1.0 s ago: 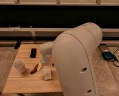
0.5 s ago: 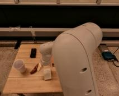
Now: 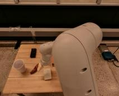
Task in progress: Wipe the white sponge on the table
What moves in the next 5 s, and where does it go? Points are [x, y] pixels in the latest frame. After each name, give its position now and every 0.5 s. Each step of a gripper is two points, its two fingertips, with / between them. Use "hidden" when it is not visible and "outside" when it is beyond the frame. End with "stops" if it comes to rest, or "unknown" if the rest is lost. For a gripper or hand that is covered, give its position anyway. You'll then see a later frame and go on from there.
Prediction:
white sponge: [48, 74] [48, 74] [48, 74] [48, 74] [48, 74] [48, 74] hidden hidden hidden hidden [49, 82]
robot's right gripper: [38, 72]/[50, 68] [38, 72]/[50, 68] [38, 72]/[50, 68] [38, 73]/[50, 68] [40, 75]/[52, 70] [42, 76]/[52, 71] [46, 75]/[50, 74] [51, 74]/[52, 74] [54, 74]/[55, 74] [54, 77]/[55, 76] [50, 81]/[50, 81]

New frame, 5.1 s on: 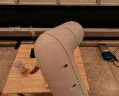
white sponge: [49, 82] [45, 81] [41, 80] [42, 78] [42, 77] hidden hidden hidden [52, 72] [51, 72] [50, 71]
robot's right gripper: [49, 81]/[49, 81] [43, 80]/[44, 80] [40, 79]/[41, 78] [41, 77]/[42, 77] [42, 76]/[43, 76] [47, 75]/[47, 74] [56, 74]/[56, 73] [52, 75]/[55, 73] [45, 74]/[55, 69] [43, 74]/[54, 68] [43, 73]/[54, 67]

